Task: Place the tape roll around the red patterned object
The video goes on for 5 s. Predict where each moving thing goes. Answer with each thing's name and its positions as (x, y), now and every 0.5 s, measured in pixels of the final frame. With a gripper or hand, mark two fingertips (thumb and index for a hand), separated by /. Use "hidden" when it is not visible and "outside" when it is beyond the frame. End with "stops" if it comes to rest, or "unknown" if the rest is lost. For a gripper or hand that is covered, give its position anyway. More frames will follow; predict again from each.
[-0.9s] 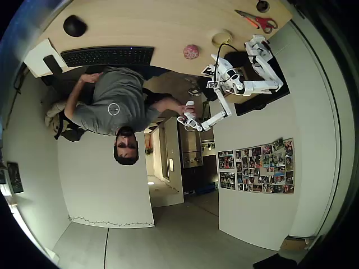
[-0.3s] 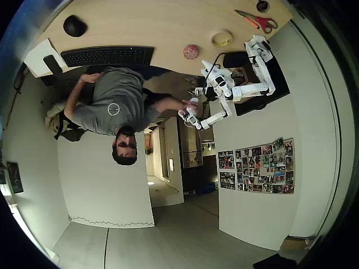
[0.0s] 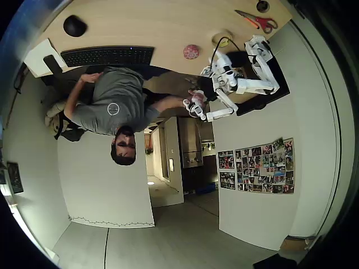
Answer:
masking tape roll: (222, 38) (222, 38) (221, 38) (208, 51) (195, 63) (195, 55) (194, 54) (191, 55) (189, 55) (188, 53) (186, 52)
white robot gripper: (217, 51)/(211, 55) (220, 43)/(212, 49) (216, 44)/(214, 46) (205, 57)/(204, 60) (195, 69)/(194, 73) (195, 61)/(192, 65) (194, 60)/(192, 63) (191, 63)/(190, 66) (195, 61)/(193, 66) (203, 56)/(201, 63) (211, 52)/(209, 61)
hand on the right: (190, 102)/(201, 98) (187, 98)/(199, 92) (191, 105)/(203, 99) (186, 111)/(196, 105) (181, 117)/(190, 112) (178, 115)/(188, 108) (178, 116)/(187, 109) (177, 117)/(187, 110) (179, 115)/(189, 108) (183, 112)/(194, 104) (187, 108)/(199, 99)

